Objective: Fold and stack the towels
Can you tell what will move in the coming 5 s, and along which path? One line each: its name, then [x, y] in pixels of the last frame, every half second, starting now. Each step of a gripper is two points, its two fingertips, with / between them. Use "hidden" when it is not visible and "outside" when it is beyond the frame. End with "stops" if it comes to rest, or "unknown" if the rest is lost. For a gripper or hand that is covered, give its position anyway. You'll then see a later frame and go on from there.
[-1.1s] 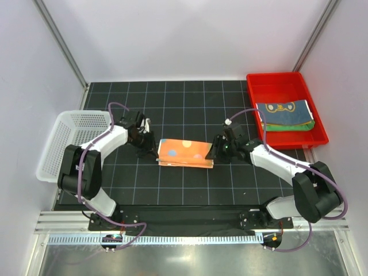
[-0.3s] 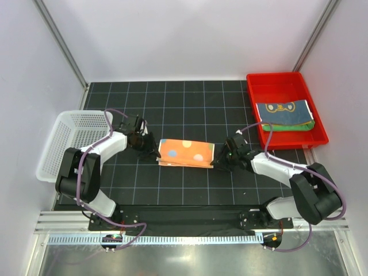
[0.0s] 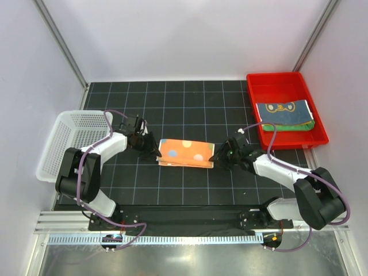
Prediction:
orange polka-dot towel: [186, 154] [186, 154] [186, 154] [186, 156] [188, 157] [189, 157] [189, 157] [189, 157] [189, 157] [190, 158] [199, 151]
robot's left gripper: [154, 158]/[161, 155] [156, 162]/[160, 160] [159, 159]/[159, 159] [159, 161]/[159, 161] [160, 169]/[160, 169] [155, 161]/[160, 159] [162, 164]/[167, 161] [165, 153]/[170, 151] [165, 161]/[170, 158] [166, 161]/[170, 159] [161, 153]/[168, 150]
robot's right gripper: [210, 160]/[215, 164] [212, 165]/[215, 168] [214, 164]/[214, 164] [216, 161]/[216, 161] [218, 165]/[218, 165] [221, 158]/[226, 160] [203, 160]/[208, 161] [207, 146]/[219, 147] [208, 154]/[218, 156] [209, 157]/[211, 157] [216, 152]/[216, 152]

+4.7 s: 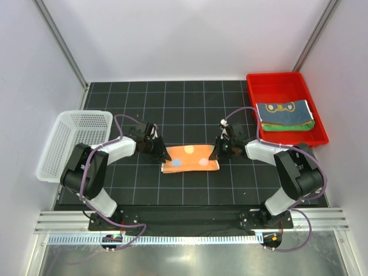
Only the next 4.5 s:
orange polka-dot towel: [190, 159] [208, 143] [234, 123] [263, 108] [278, 107] [281, 108] stops
robot's left gripper: [166, 161]/[171, 159] [154, 135]/[162, 133] [156, 144]/[164, 142] [156, 146]/[165, 144] [156, 147]/[165, 146] [156, 147]/[165, 146] [158, 147]/[167, 145] [160, 122]/[176, 121] [153, 116]/[169, 120] [152, 120]/[167, 126]
robot's right gripper: [211, 158]/[212, 158] [228, 138]/[229, 138] [253, 115]/[254, 115] [283, 102]/[283, 102] [298, 101]/[299, 101] [298, 103]/[298, 103] [298, 101]/[311, 101] [246, 88]/[266, 92] [239, 123]/[254, 128] [242, 123]/[259, 127]

